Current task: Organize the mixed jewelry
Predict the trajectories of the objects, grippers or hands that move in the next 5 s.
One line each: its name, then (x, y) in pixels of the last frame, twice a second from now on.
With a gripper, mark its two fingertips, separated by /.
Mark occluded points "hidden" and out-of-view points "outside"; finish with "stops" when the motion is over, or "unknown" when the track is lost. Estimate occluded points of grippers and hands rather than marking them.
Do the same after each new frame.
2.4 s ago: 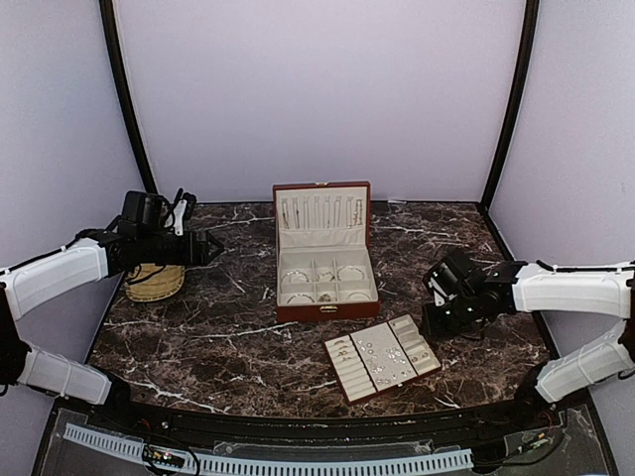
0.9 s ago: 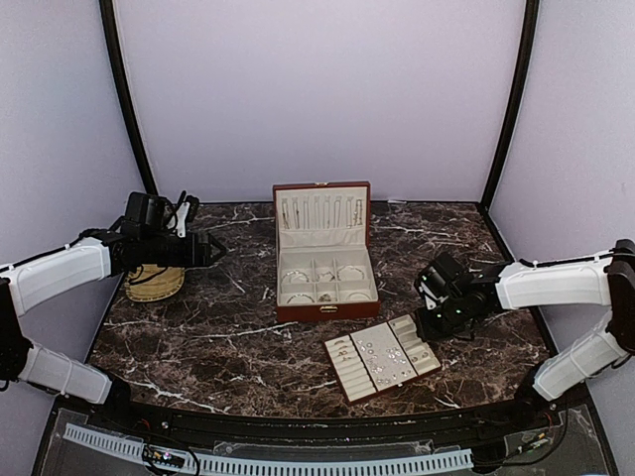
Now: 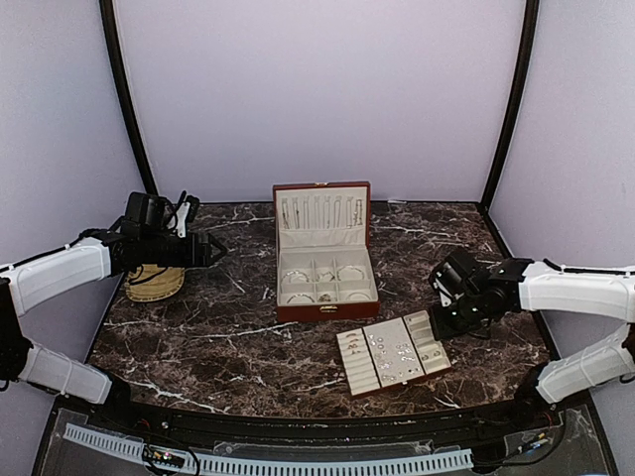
beige jewelry tray: (394, 354) (386, 355) (372, 332) (356, 296) (343, 269) (338, 271) (332, 273) (325, 276) stops
robot's right gripper: (435, 329)/(436, 329) (428, 327)/(429, 327) (417, 305)/(418, 305) (402, 277)/(403, 277) (385, 251)/(386, 251) (379, 255)/(380, 255) (375, 259)/(375, 259) (366, 265)/(367, 265) (359, 266)/(367, 267) (366, 234)/(395, 235) (363, 188)/(396, 187)

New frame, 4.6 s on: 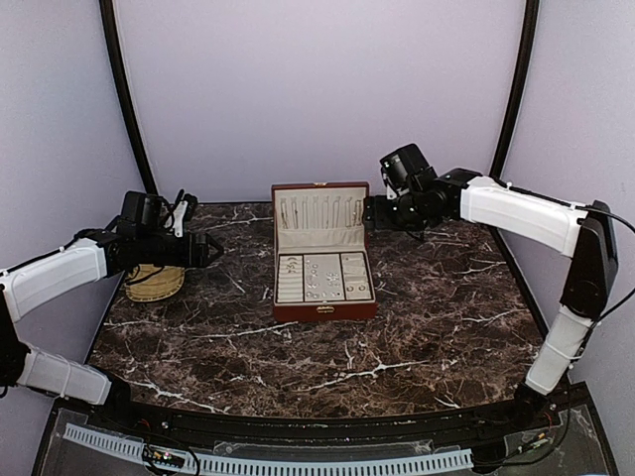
red-brown jewelry box with hinged lid: (323, 253) (323, 253) (323, 254) (324, 259) (324, 269) (324, 279) stops
robot's left gripper: (199, 251)/(223, 250) (197, 248)/(221, 248) (196, 247)/(221, 248) (195, 245)/(220, 246) (208, 243)/(229, 246) (277, 266)/(296, 276) (298, 282)/(315, 290) (297, 288)/(313, 295) (296, 287)/(313, 293) (288, 238)/(310, 242) (188, 232)/(210, 227)
robot's right gripper: (365, 220)/(397, 221) (359, 186)/(389, 183) (343, 185)/(364, 181) (335, 206)/(347, 204) (334, 255)/(355, 249) (336, 282)/(366, 274) (334, 293)/(364, 285) (333, 297)/(362, 289) (331, 294)/(363, 288) (341, 250)/(375, 249) (431, 230)/(460, 235)

